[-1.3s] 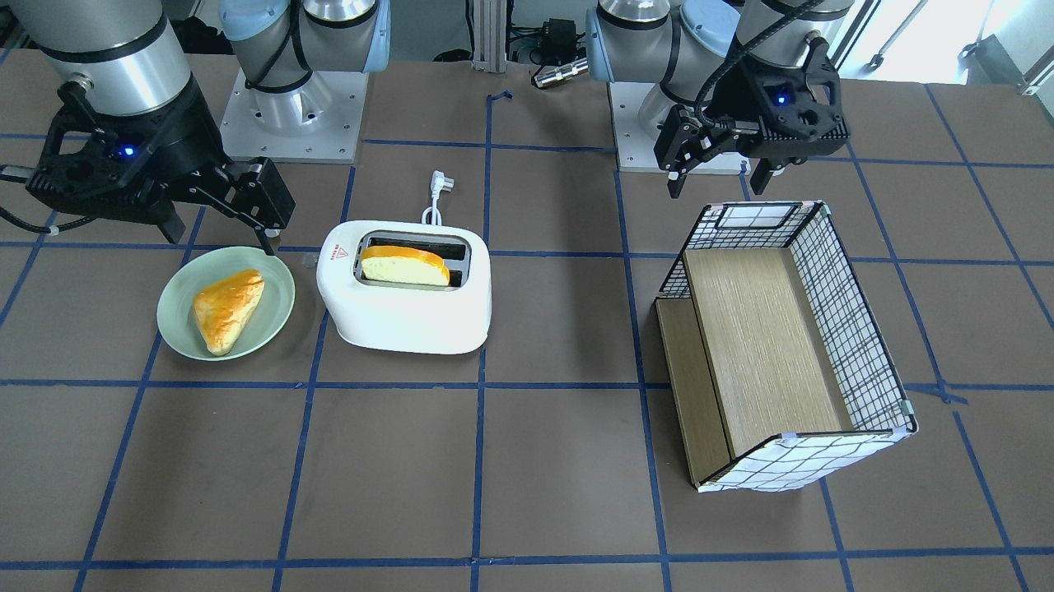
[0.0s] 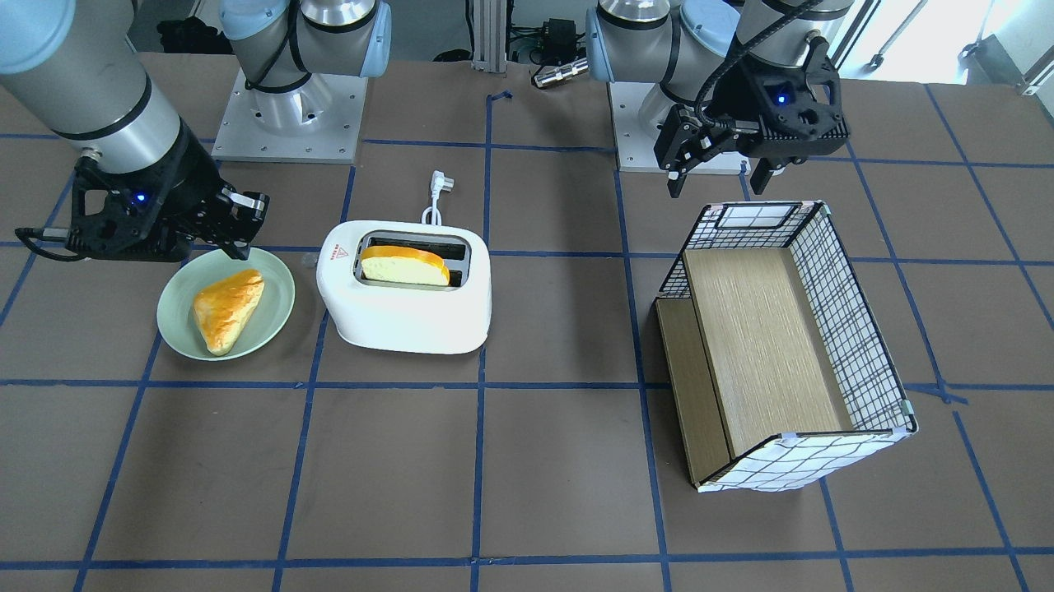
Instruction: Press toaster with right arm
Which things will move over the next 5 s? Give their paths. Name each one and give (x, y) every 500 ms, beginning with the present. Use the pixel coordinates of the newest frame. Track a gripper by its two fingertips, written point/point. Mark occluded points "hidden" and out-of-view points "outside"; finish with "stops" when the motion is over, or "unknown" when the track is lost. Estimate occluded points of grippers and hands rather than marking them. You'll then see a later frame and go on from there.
robot's right gripper: (250, 253)/(238, 252) (279, 258)/(278, 258) (293, 270)/(293, 270) (300, 266)/(300, 266) (306, 266)/(306, 266) (308, 268)/(308, 268) (313, 272)/(313, 272) (315, 274)/(315, 274) (316, 275)/(316, 276) (317, 279)/(317, 279) (302, 280)/(302, 280)

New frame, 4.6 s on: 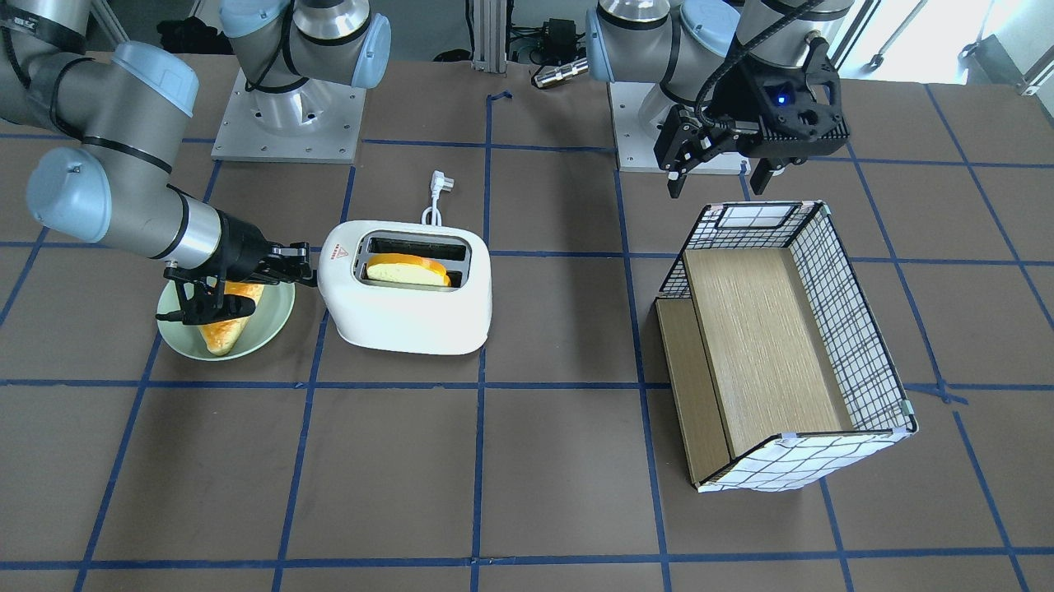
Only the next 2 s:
robot's right gripper: (316, 279)/(316, 279) (294, 280)/(293, 280) (246, 274)/(244, 274) (275, 253)/(218, 245) (324, 247)/(238, 234)

